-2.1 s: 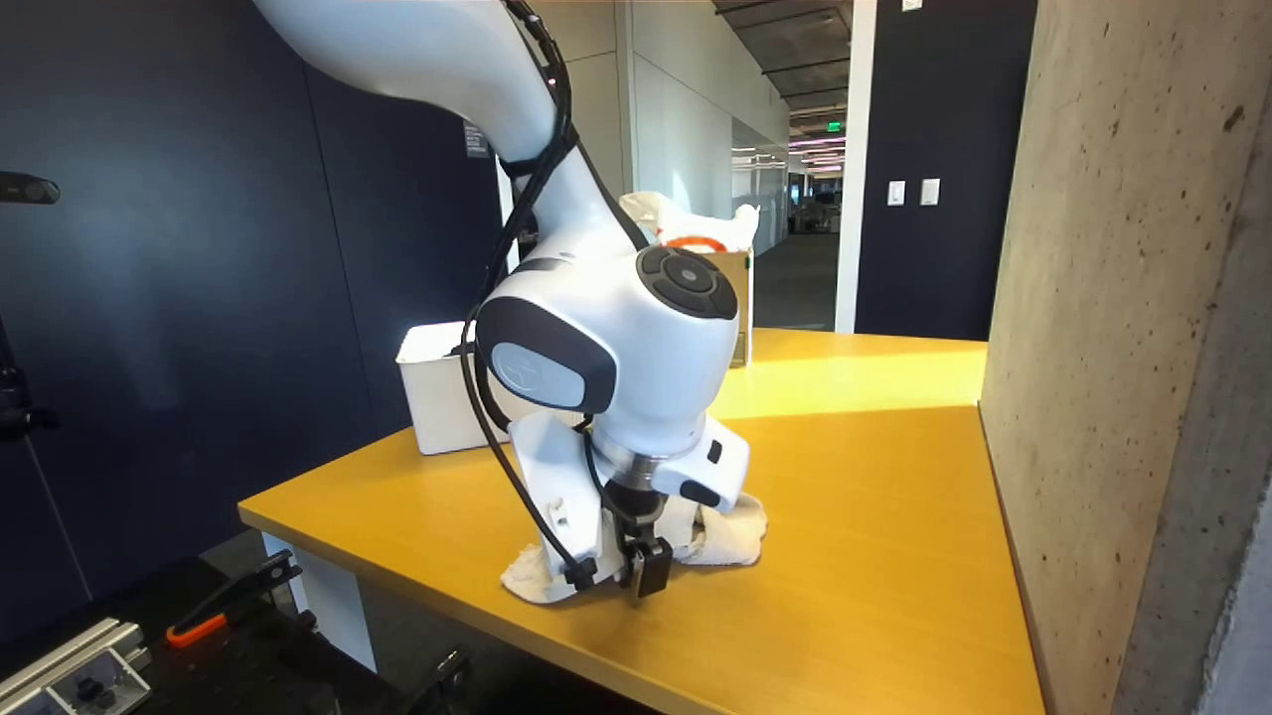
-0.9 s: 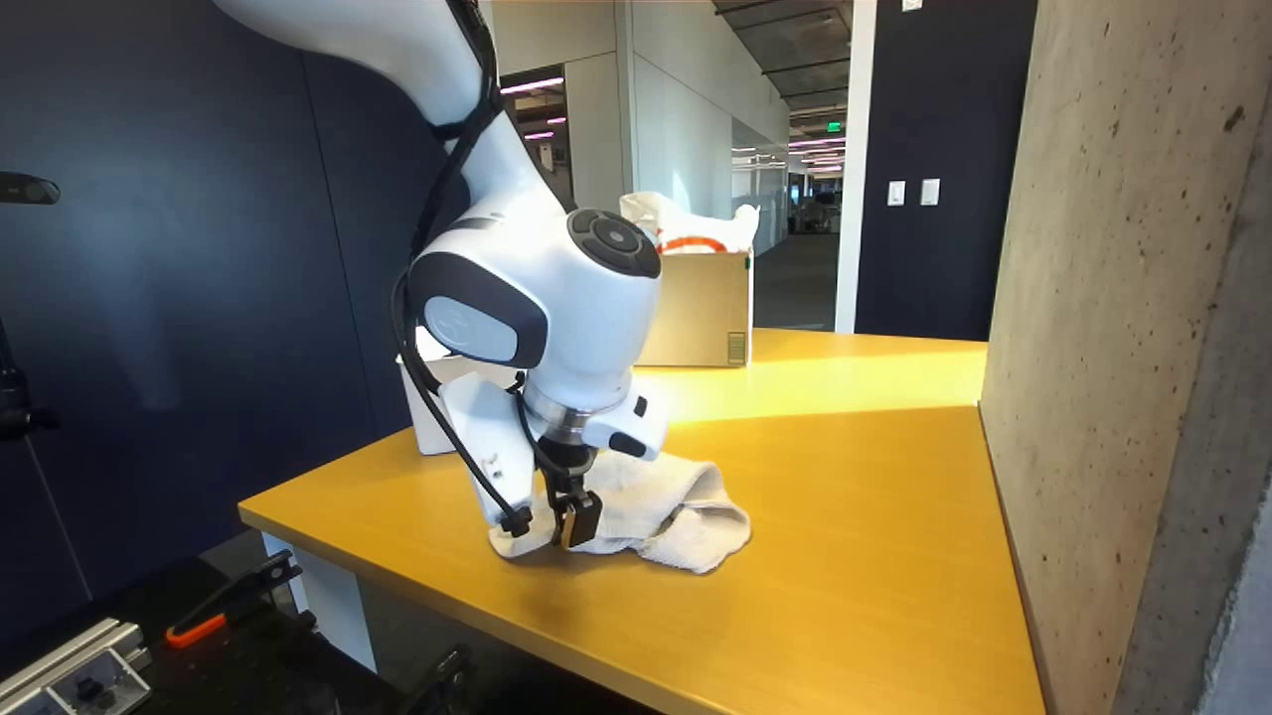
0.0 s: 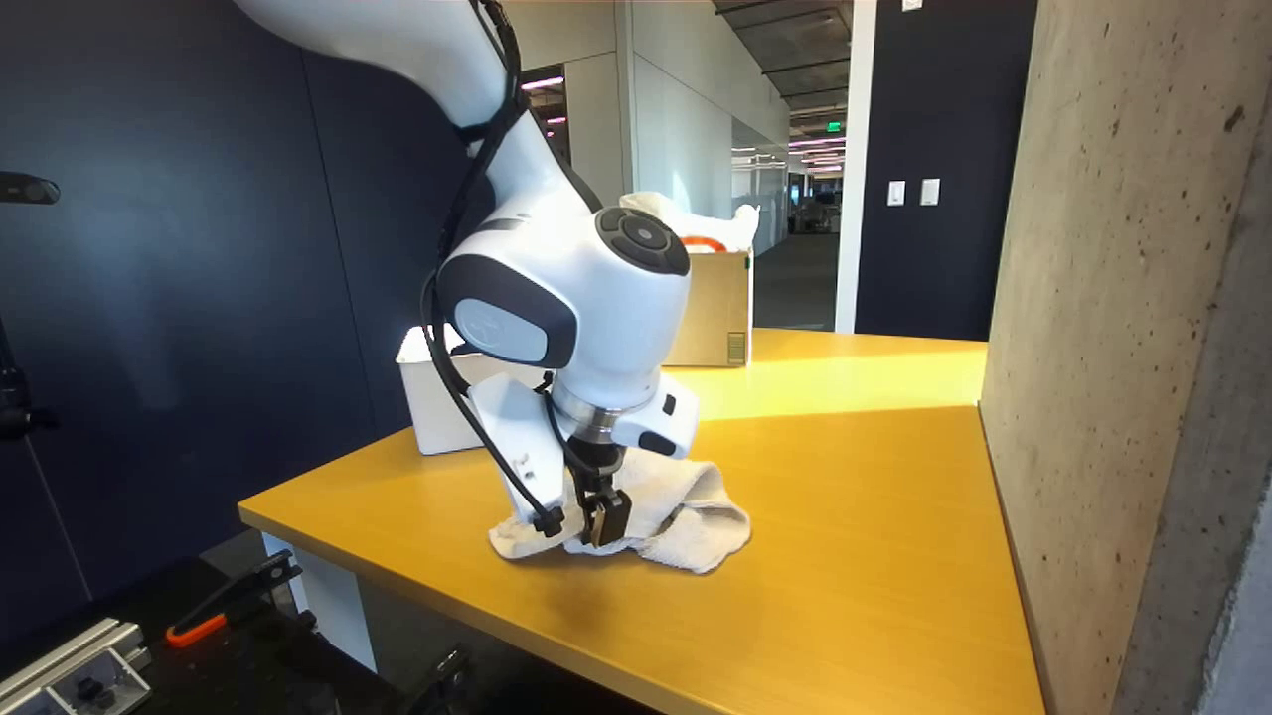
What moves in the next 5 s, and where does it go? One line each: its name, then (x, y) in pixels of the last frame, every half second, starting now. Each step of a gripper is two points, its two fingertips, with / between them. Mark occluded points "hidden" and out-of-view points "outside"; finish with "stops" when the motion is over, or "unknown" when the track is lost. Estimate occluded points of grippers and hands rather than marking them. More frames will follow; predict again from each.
off-white towel: (624, 506) (624, 506) (626, 506) (641, 515) (670, 535) (677, 539) (685, 542) (687, 553) (682, 568) stops
gripper: (585, 537)/(553, 473) (582, 537)/(561, 495) (572, 521)/(569, 516) (598, 501)/(596, 497) (701, 484)/(698, 480) (905, 421)/(901, 419) (669, 398)/(667, 396) (566, 411)/(561, 407) (541, 426)/(506, 394) (659, 446)/(607, 394) (705, 514)/(659, 462)

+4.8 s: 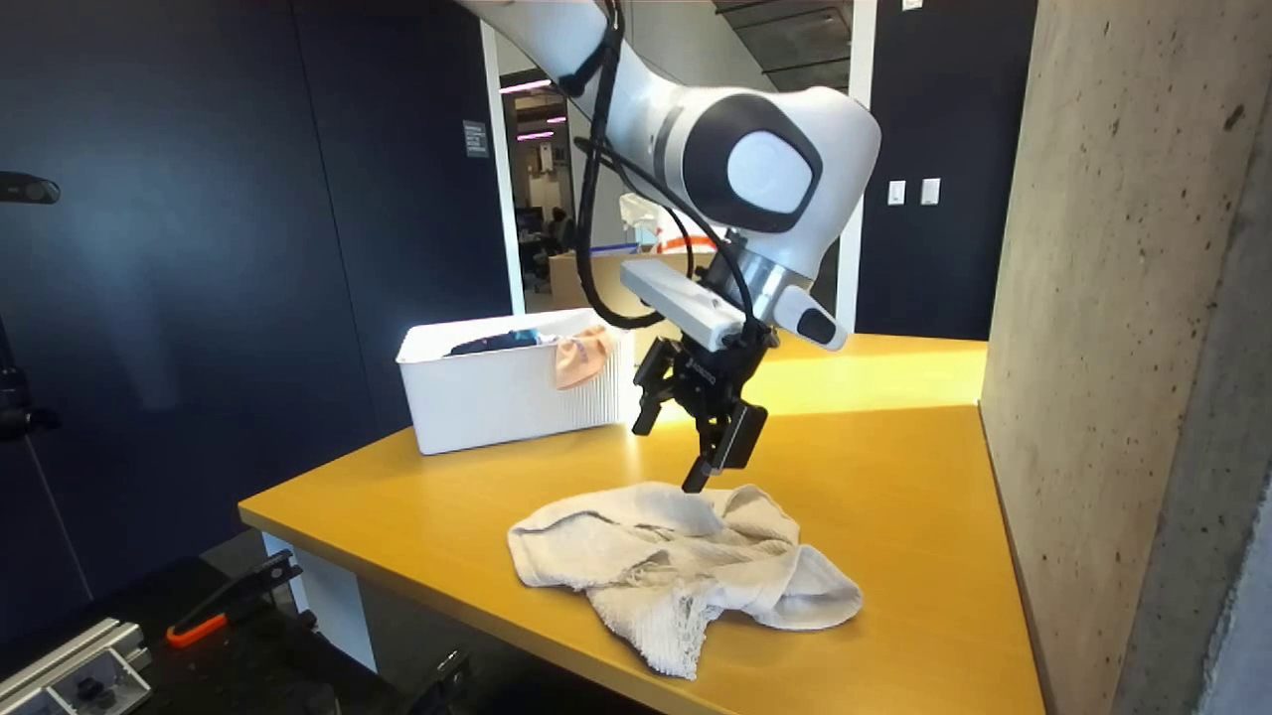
gripper: (687, 490)/(639, 438) (730, 522)/(685, 472) (733, 535)/(688, 488) (732, 535)/(687, 490) (719, 516)/(675, 473) (704, 524)/(662, 479) (705, 530)/(662, 484) (696, 529)/(666, 497) (681, 521)/(676, 515) (690, 482)/(688, 480) (681, 414)/(680, 413)

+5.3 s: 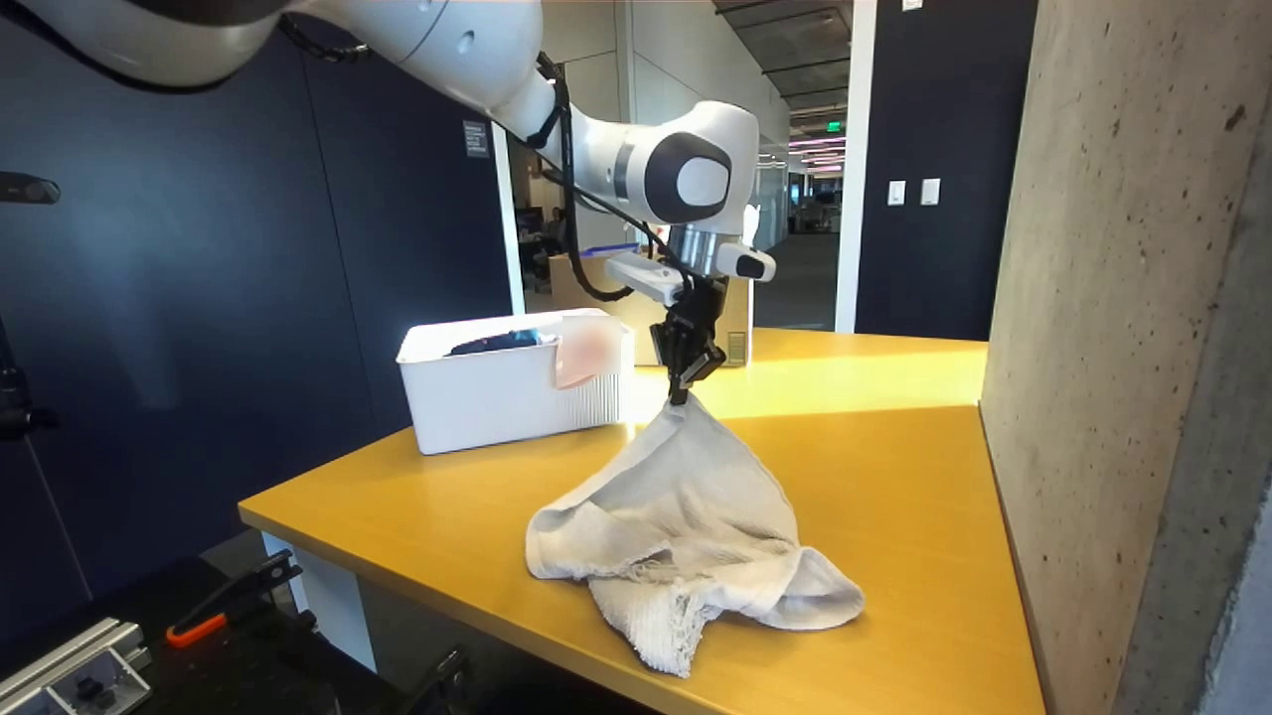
off-white towel: (688, 542) (691, 546) (692, 546) (692, 546) (691, 546) (689, 545) (674, 530) (661, 513) (658, 503) stops
gripper: (678, 405)/(676, 404) (700, 392)/(689, 385) (722, 383)/(688, 363) (704, 428)/(666, 401) (695, 512)/(655, 478) (680, 538)/(639, 504) (673, 523)/(632, 491) (661, 503)/(620, 477) (659, 493)/(618, 469) (665, 465)/(624, 441) (658, 414)/(618, 392)

